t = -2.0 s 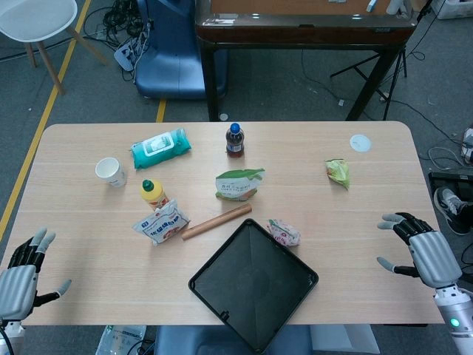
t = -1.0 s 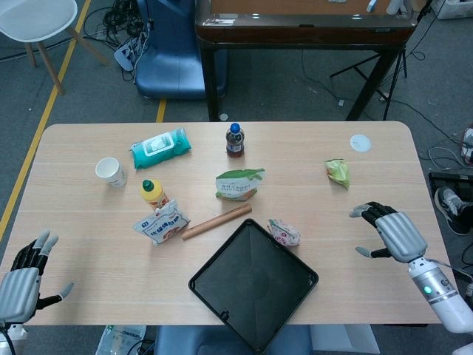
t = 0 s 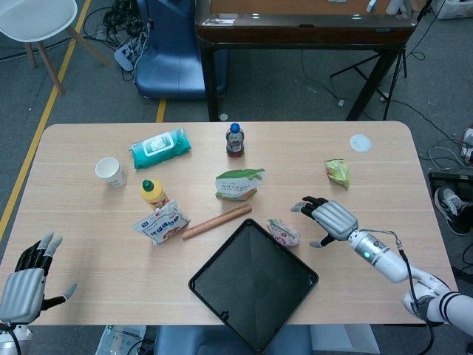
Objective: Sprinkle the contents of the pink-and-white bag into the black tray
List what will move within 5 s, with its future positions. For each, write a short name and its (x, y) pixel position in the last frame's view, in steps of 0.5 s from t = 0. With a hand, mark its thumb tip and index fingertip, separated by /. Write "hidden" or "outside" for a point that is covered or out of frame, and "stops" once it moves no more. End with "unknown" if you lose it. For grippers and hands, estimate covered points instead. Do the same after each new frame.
pink-and-white bag: (284, 233) (284, 233) (284, 233) (284, 233) (284, 232) (287, 229) (297, 223) (300, 231) (290, 236) (288, 237) (287, 238)
left robot hand: (76, 285)/(61, 237) (77, 285)/(63, 238) (78, 285)/(64, 237) (79, 285)/(67, 237) (80, 285)/(68, 237) stops
right robot hand: (310, 243)/(291, 210) (299, 243)/(279, 211) (291, 245)/(271, 213) (290, 246)/(270, 213) (287, 248)/(268, 214) (289, 241)/(279, 217) (297, 231)/(290, 211) (303, 242)/(294, 218) (302, 245)/(289, 218) (300, 246)/(287, 220) (299, 246)/(288, 223)

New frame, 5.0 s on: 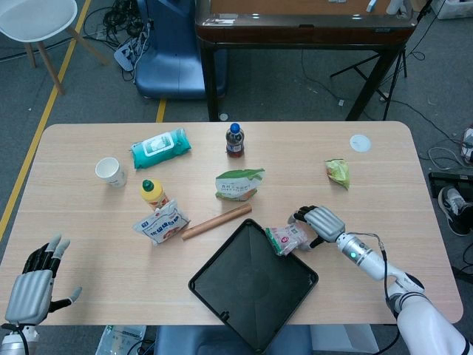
pink-and-white bag: (287, 238) (289, 234) (285, 234) (275, 239) (269, 237) (267, 237) (269, 234) (276, 231) (284, 229) (287, 234) (290, 240)
left robot hand: (81, 288)/(69, 240) (80, 288)/(68, 240) (78, 285)/(64, 237) (74, 286)/(60, 238) (74, 285)/(60, 238) (75, 286)/(60, 238) (74, 286)/(59, 239) (77, 287)/(64, 239) (79, 287)/(67, 240) (81, 287)/(69, 240) (82, 286)/(71, 239)
right robot hand: (299, 246)/(288, 223) (300, 240)/(293, 221) (299, 237)/(289, 219) (291, 236)/(280, 222) (283, 234)/(273, 222) (280, 234)/(269, 223) (283, 234)/(273, 220) (288, 238)/(284, 220) (290, 241)/(290, 222) (294, 244)/(293, 226) (296, 249)/(294, 230)

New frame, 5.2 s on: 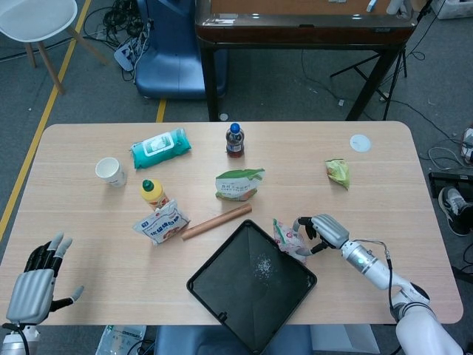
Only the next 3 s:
right robot hand: (296, 251)/(295, 232) (300, 254)/(299, 236) (304, 257)/(300, 236) (308, 254)/(302, 229) (318, 245)/(311, 218) (352, 231)/(349, 210) (405, 241)/(407, 219)

